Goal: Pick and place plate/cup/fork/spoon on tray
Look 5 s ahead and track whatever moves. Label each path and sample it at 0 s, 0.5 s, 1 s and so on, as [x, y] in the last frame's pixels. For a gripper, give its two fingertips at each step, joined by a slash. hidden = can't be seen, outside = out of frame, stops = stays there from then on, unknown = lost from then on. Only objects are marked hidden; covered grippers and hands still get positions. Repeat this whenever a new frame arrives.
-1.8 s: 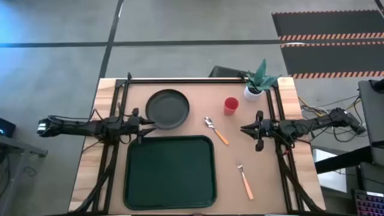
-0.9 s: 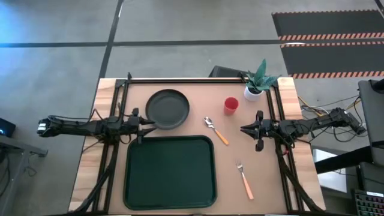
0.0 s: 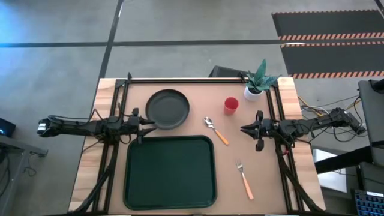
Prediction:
robot's left gripper: [155, 124]/[156, 128] [155, 124]/[156, 128] [155, 124]/[156, 128] [155, 121]/[156, 125] [154, 117]/[154, 121] [153, 114]/[153, 118] [154, 110]/[156, 114] [156, 106]/[159, 110] [148, 100]/[151, 105] [141, 96]/[144, 101] [140, 95]/[143, 100]
robot's right gripper: [240, 131]/[240, 129] [246, 120]/[246, 119] [248, 110]/[248, 108] [234, 113]/[234, 112] [228, 113]/[228, 112] [228, 114]/[228, 112] [228, 114]/[228, 112] [229, 109]/[230, 107] [236, 104]/[239, 99] [231, 103]/[235, 98] [228, 104]/[232, 99]

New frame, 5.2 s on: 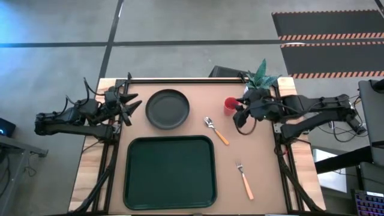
red cup: [231, 106] [231, 106] [231, 106] [231, 106] [231, 107] [232, 109] [233, 111] [233, 114] [228, 114] [223, 114] [216, 117]
robot's right gripper: [233, 104]/[237, 100] [231, 101]/[236, 98] [233, 100]/[237, 96] [231, 97]/[234, 93] [230, 100]/[233, 96] [230, 102]/[233, 97] [228, 105]/[231, 100] [231, 106]/[234, 101] [234, 111]/[237, 107] [234, 113]/[234, 113] [215, 111]/[215, 111]

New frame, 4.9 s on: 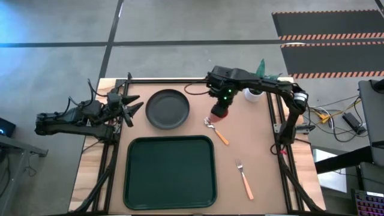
red cup: [218, 113] [209, 132] [199, 151] [199, 149] [198, 148] stops
robot's right gripper: [220, 109]/[220, 109] [202, 135]/[202, 135] [200, 144]/[200, 144] [198, 137]/[198, 137] [201, 140]/[201, 140] [199, 141]/[199, 140] [200, 137]/[201, 134] [225, 144]/[228, 141] [242, 169]/[247, 167] [242, 181]/[247, 180] [243, 180]/[248, 178]

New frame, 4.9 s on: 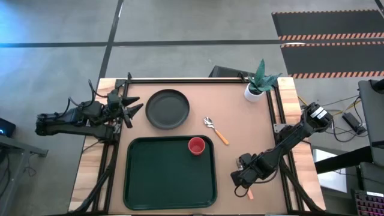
fork with orange handle: [245, 181] [240, 180] [235, 180] [223, 178] [208, 178] [201, 182] stops
robot's right gripper: [243, 180]/[248, 178] [240, 182]/[245, 180] [240, 182]/[240, 182] [224, 175]/[224, 175] [206, 177]/[206, 177] [194, 183]/[195, 183] [200, 182]/[200, 182] [196, 181]/[196, 181] [197, 180]/[197, 180] [200, 182]/[201, 182] [201, 182]/[203, 182]

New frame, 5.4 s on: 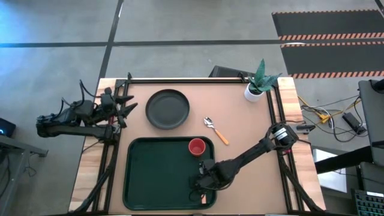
red cup: [197, 147] [197, 147] [197, 147] [197, 147] [197, 147] [196, 147] [194, 147] [186, 149] [163, 147] [145, 146] [141, 147]
robot's left gripper: [135, 97]/[138, 103] [147, 111]/[149, 118] [167, 125]/[166, 132] [183, 126]/[183, 133] [193, 130]/[193, 138] [192, 136]/[192, 143] [194, 139]/[194, 145] [192, 143]/[192, 143] [163, 135]/[163, 135] [141, 139]/[141, 139] [140, 141]/[140, 141]
robot's right gripper: [200, 182]/[205, 181] [195, 167]/[199, 165] [211, 133]/[215, 130] [231, 112]/[235, 108] [237, 109]/[241, 104] stops

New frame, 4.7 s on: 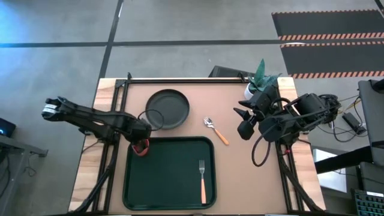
robot's left gripper: [139, 140]/[139, 140] [142, 141]/[142, 141] [144, 140]/[144, 140] [145, 140]/[147, 143] [152, 110]/[154, 114] [156, 99]/[159, 103] [157, 89]/[161, 94] [154, 95]/[158, 99] [154, 100]/[157, 103] [154, 91]/[157, 94] [154, 94]/[158, 98]

